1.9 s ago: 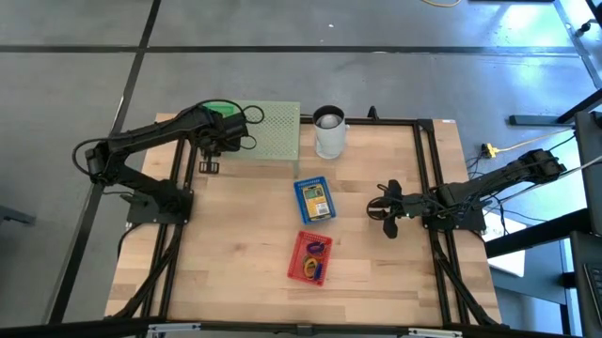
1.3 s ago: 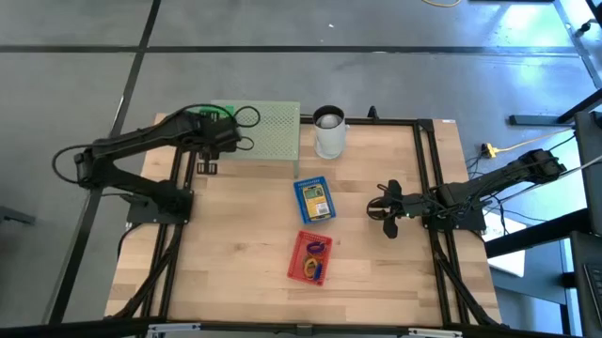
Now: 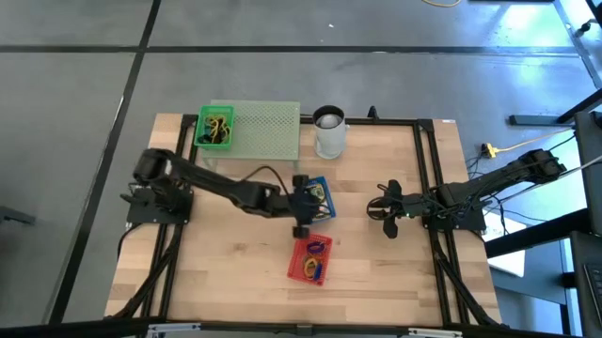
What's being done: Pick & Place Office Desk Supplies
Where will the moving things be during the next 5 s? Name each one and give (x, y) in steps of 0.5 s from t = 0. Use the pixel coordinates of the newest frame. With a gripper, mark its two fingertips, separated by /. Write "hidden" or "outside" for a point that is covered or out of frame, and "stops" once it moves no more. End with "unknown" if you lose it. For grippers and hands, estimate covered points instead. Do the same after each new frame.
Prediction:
blue basket with yellow box: (314, 200) (314, 200) (315, 199) (318, 191) (321, 182) (325, 174) (270, 137) (255, 134) (250, 132) stops
robot's left gripper: (320, 200)/(320, 211) (321, 214)/(321, 225) (318, 215)/(318, 225) (313, 219)/(313, 223) (318, 222)/(318, 222) (317, 197)/(317, 197) (266, 159)/(266, 160) (250, 155)/(250, 155) (245, 150)/(245, 150) (244, 147)/(244, 150) (246, 143)/(246, 150)

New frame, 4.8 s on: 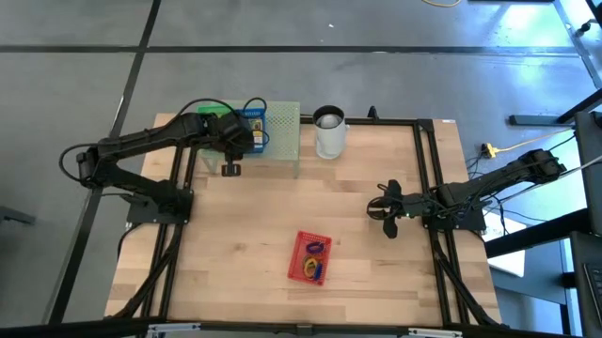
red basket with colored bands: (309, 258) (309, 258) (309, 258) (309, 258) (309, 258) (308, 258) (314, 258) (320, 204) (297, 148) (289, 135) (287, 132)
robot's left gripper: (244, 145)/(244, 151) (257, 144)/(258, 152) (295, 220)/(292, 228) (307, 273)/(301, 283) (306, 276)/(303, 288) (302, 277)/(300, 283) (305, 281)/(305, 281) (320, 238)/(320, 239) (299, 167)/(299, 167) (291, 152)/(291, 152) (286, 150)/(286, 150)

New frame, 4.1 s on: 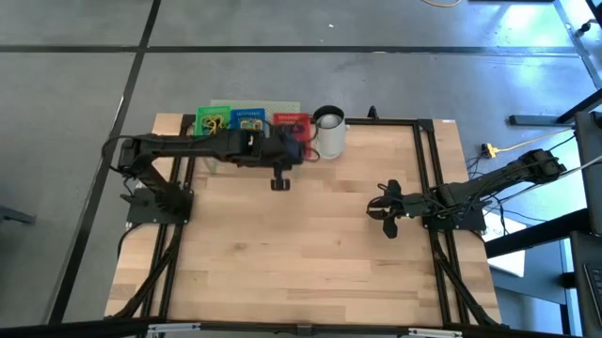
red basket with colored bands: (292, 137) (289, 134) (286, 131) stops
robot's left gripper: (296, 159)/(296, 160) (290, 151)/(290, 151) (286, 151)/(286, 151) (285, 145)/(285, 147) (284, 142)/(285, 148) (284, 141)/(285, 148) (277, 165)/(277, 171) (266, 182)/(266, 188) (253, 182)/(253, 188) (246, 183)/(246, 188) (245, 184)/(245, 190)

